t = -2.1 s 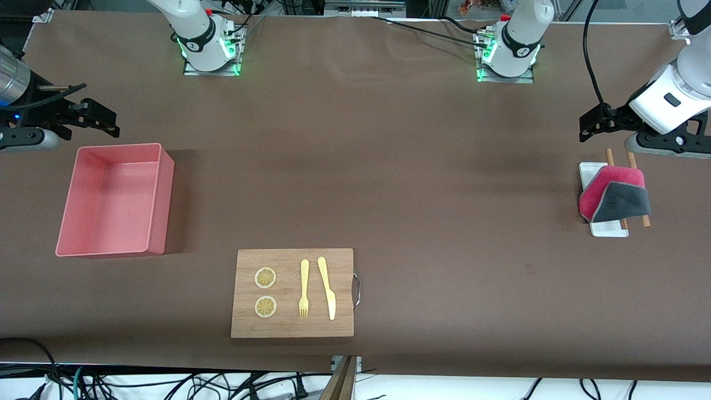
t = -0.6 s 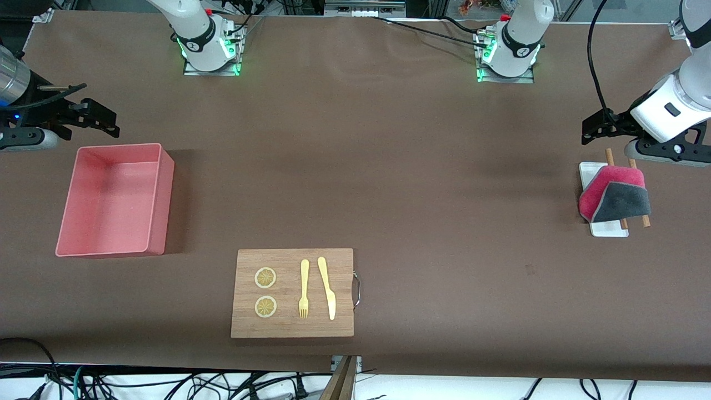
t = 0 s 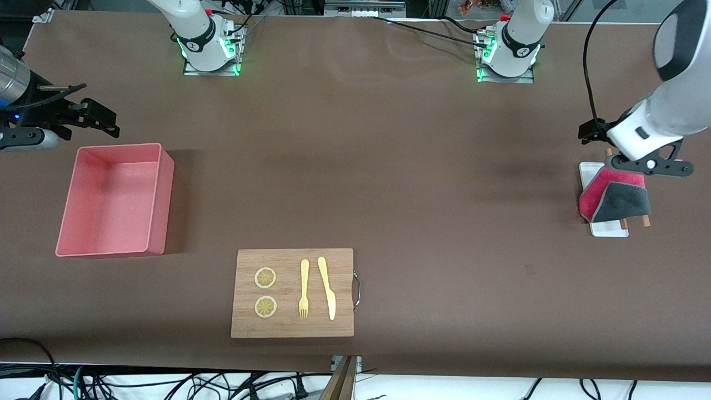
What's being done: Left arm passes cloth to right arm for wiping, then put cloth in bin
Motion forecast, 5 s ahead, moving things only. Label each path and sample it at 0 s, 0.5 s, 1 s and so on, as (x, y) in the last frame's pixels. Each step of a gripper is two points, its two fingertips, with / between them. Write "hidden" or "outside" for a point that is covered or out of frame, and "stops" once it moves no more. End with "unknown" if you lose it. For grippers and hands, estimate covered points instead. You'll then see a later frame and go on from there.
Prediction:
pink and grey cloth: (614, 194) (614, 194) (614, 194) (614, 194) (614, 194) (614, 194) (614, 194) (614, 194) (616, 194) (620, 194) (594, 193)
robot's left gripper: (585, 140)/(628, 144) (580, 156)/(623, 163) (572, 188)/(608, 199) (569, 200)/(599, 209) (574, 206)/(603, 213) (588, 207)/(617, 213) (598, 211)/(612, 214) (605, 215)/(608, 216) (606, 217)/(607, 217) (609, 212)/(610, 212) (590, 187)/(590, 187)

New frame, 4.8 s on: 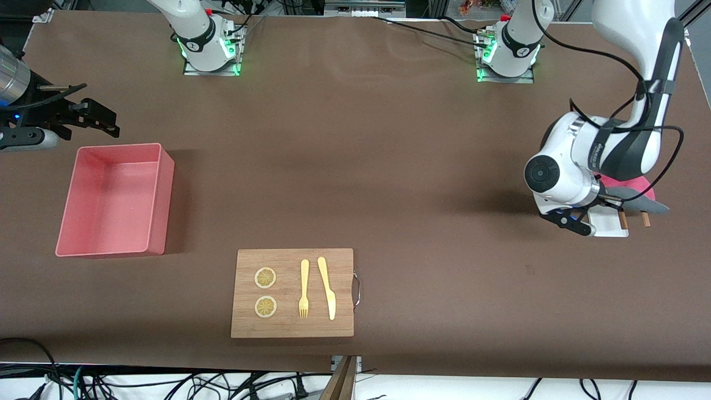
pink and grey cloth: (624, 192) (546, 194) (491, 182) (412, 172) (351, 169) (310, 168) (289, 161) (293, 162) (297, 163) (286, 166) (273, 170)
robot's left gripper: (605, 198)/(606, 198) (556, 172)/(556, 172) (498, 158)/(498, 158) (424, 146)/(425, 146) (356, 143)/(357, 143) (301, 136)/(301, 136) (280, 131)/(280, 131) (279, 132)/(280, 131) (281, 134)/(281, 133) (282, 135)/(282, 134) (291, 145)/(295, 132)
robot's right gripper: (71, 135)/(115, 133) (67, 135)/(112, 134) (62, 135)/(107, 134) (74, 127)/(118, 115) (146, 136)/(170, 103) (216, 170)/(224, 130) (275, 192)/(280, 151) (288, 191)/(293, 151) (290, 190)/(293, 153) (294, 176)/(295, 170) (276, 168)/(276, 167)

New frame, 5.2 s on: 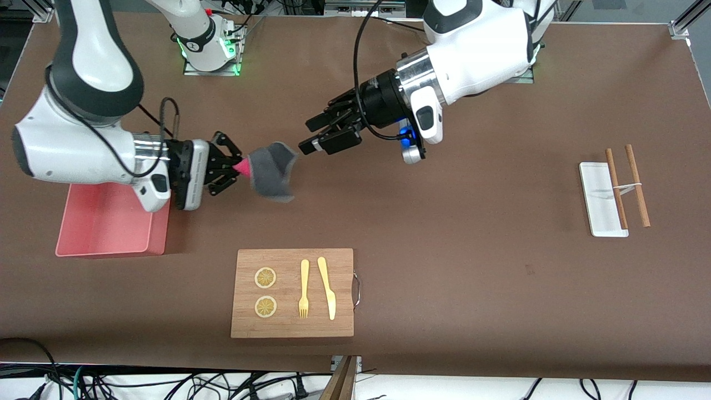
pink and grey cloth: (269, 171) (231, 181) (194, 192) (197, 196) (218, 195) (272, 190) (342, 181) (322, 181) (270, 190) (211, 197) (171, 201)
pink plastic bin: (116, 200) (116, 200) (116, 200) (116, 200) (116, 200) (116, 200) (116, 200) (116, 200) (112, 200) (104, 201) (100, 201)
robot's left gripper: (302, 148)/(307, 127) (349, 155)/(373, 134) (433, 146)/(468, 139) (520, 147)/(562, 155) (577, 141)/(622, 150) (589, 151)/(634, 158) (595, 155)/(641, 162) (579, 162)/(623, 171) (571, 149)/(616, 160) (576, 143)/(622, 154) (576, 142)/(622, 153)
robot's right gripper: (255, 167)/(255, 166) (203, 177)/(203, 176) (186, 183)/(187, 182) (193, 193)/(194, 193) (219, 198)/(220, 198) (275, 191)/(276, 191) (341, 179)/(341, 179) (316, 183)/(317, 183) (270, 193)/(270, 193) (194, 203)/(195, 203) (166, 198)/(167, 198)

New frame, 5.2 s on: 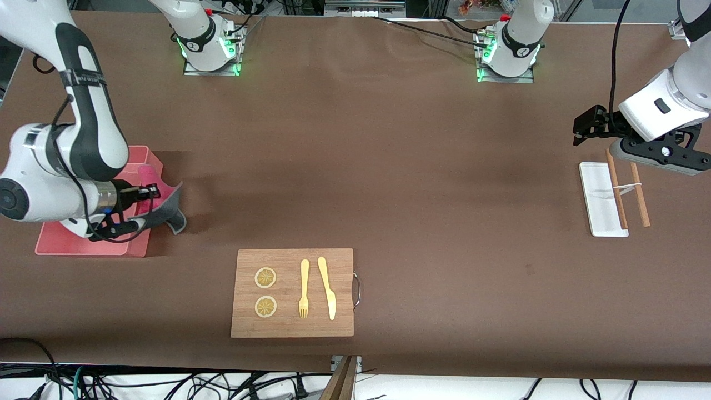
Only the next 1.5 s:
pink and grey cloth: (160, 202) (113, 182) (115, 188) (126, 194)
robot's right gripper: (156, 194)/(157, 194) (108, 175)/(109, 175) (91, 168)/(97, 167) (69, 169)/(100, 165)

